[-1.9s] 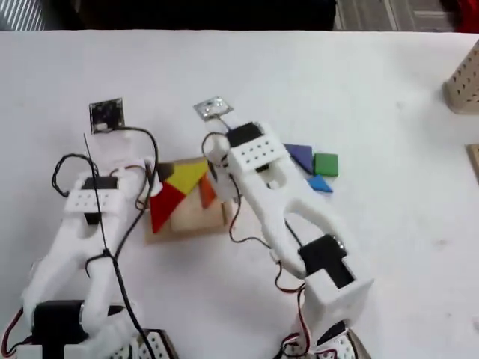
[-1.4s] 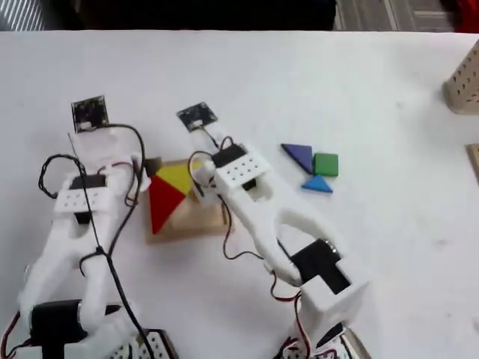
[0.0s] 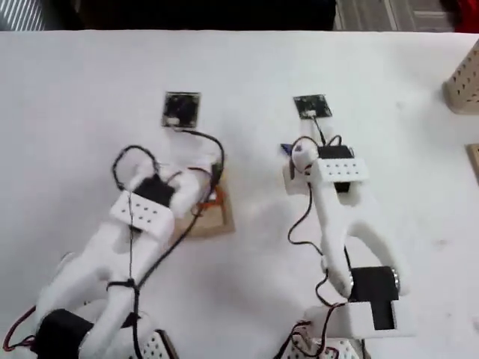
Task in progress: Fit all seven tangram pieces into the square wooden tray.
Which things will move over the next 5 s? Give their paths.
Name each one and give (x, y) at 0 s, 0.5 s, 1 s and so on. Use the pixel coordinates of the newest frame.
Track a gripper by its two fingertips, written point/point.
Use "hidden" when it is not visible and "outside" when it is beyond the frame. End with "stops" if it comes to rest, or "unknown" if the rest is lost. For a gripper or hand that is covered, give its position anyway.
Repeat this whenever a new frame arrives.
left gripper: (187, 182)/(216, 174) (197, 191)/(221, 187) (200, 196)/(221, 194) (192, 196)/(213, 194) (184, 196)/(205, 194) (181, 197)/(202, 195) (187, 200)/(205, 197) (179, 199)/(199, 196) (183, 205)/(199, 203) (187, 200)/(204, 198) (187, 200)/(205, 197)

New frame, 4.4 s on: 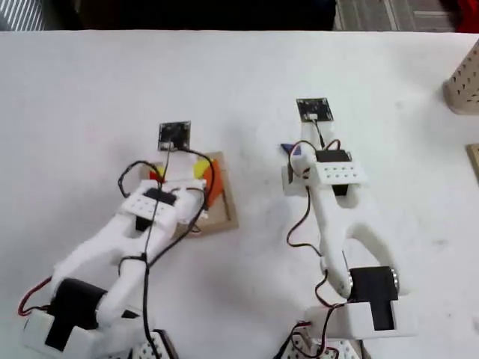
left gripper: (186, 200)/(204, 198) (189, 200)/(206, 197) (179, 198)/(199, 194) (156, 192)/(179, 187) (152, 190)/(177, 183) (149, 188)/(175, 179) (147, 187)/(174, 178) (147, 187)/(174, 178) (142, 185)/(169, 175) (130, 180)/(157, 168) (117, 175)/(144, 161)
right gripper: (295, 179)/(320, 177) (295, 179)/(320, 177) (298, 179)/(323, 177) (310, 175)/(339, 177) (310, 170)/(340, 172) (310, 164)/(341, 167) (308, 163)/(336, 165) (306, 163)/(331, 165) (295, 167)/(320, 167) (265, 177)/(289, 172) (234, 187)/(257, 177)

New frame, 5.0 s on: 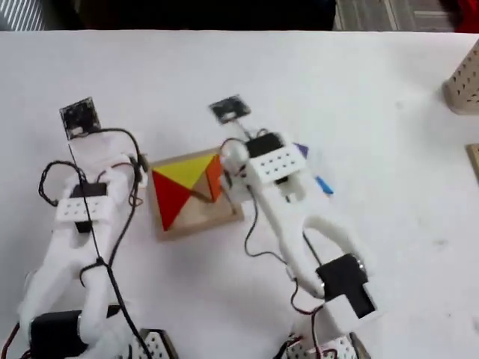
left gripper: (117, 175)/(144, 161) (117, 175)/(144, 161) (117, 175)/(144, 161) (147, 187)/(172, 179) (178, 199)/(199, 197) (205, 208)/(224, 211) (201, 211)/(219, 213) (198, 210)/(215, 212) (200, 209)/(217, 211) (202, 208)/(219, 210) (184, 204)/(204, 203)
right gripper: (234, 187)/(257, 177) (192, 217)/(207, 196) (192, 218)/(208, 197) (223, 204)/(242, 187) (253, 190)/(277, 178) (277, 178)/(304, 171) stops

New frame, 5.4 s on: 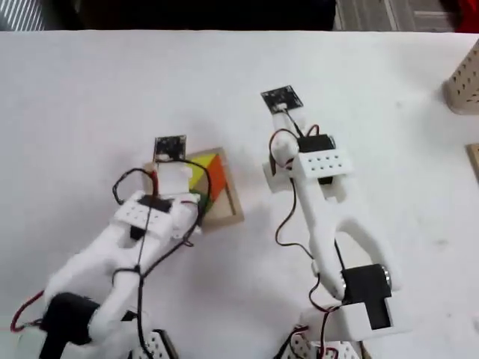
small blue triangle: hidden hidden hidden (317, 185) hidden hidden hidden hidden hidden (302, 188) (288, 209)
left gripper: (182, 213)/(198, 212) (184, 209)/(200, 207) (179, 206)/(197, 203) (151, 189)/(174, 181) (144, 187)/(186, 170) stops
right gripper: (277, 178)/(304, 171) (277, 178)/(304, 171) (278, 178)/(305, 171) (292, 170)/(320, 166) (301, 182)/(329, 179) (308, 185)/(333, 174) (317, 191)/(331, 171) (314, 196)/(324, 174) (315, 197)/(327, 177) (309, 197)/(322, 179) (289, 218)/(302, 199)

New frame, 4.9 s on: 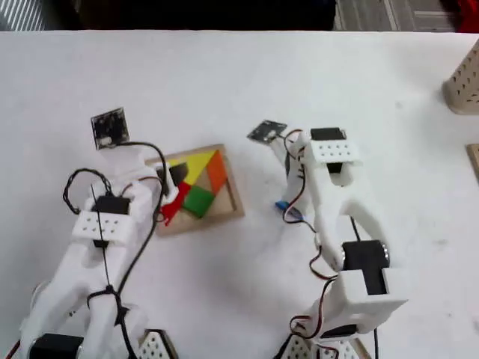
small blue triangle: (288, 209) hidden hidden hidden hidden hidden hidden hidden hidden (183, 217) (183, 217)
left gripper: (144, 187)/(186, 169) (144, 187)/(186, 169) (144, 187)/(186, 169) (144, 187)/(186, 169) (144, 187)/(186, 169) (140, 186)/(180, 167) (115, 186)/(152, 164) (87, 185)/(121, 160) (72, 185)/(104, 157) (75, 184)/(107, 156) (109, 186)/(134, 169)
right gripper: (291, 216)/(304, 197) (281, 227)/(293, 206) (283, 220)/(295, 203) (284, 217)/(296, 200) (283, 214)/(293, 201) (272, 212)/(282, 199) (234, 216)/(240, 203) (203, 222)/(206, 207) (186, 225)/(187, 207) (185, 224)/(186, 203) (233, 198)/(244, 184)

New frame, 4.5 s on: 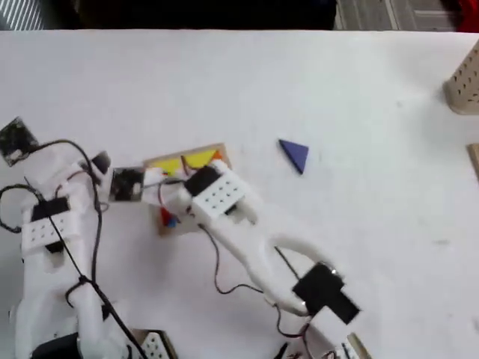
left gripper: (75, 184)/(107, 156) (109, 186)/(134, 169) (144, 188)/(162, 181) (147, 189)/(164, 184) (144, 189)/(160, 184) (143, 189)/(159, 184) stops
right gripper: (185, 224)/(186, 203) (233, 198)/(244, 184) (281, 172)/(302, 165) (280, 160)/(302, 151) (282, 157)/(305, 146) (280, 160)/(302, 148) (282, 161)/(304, 149) (285, 161)/(307, 150) stops

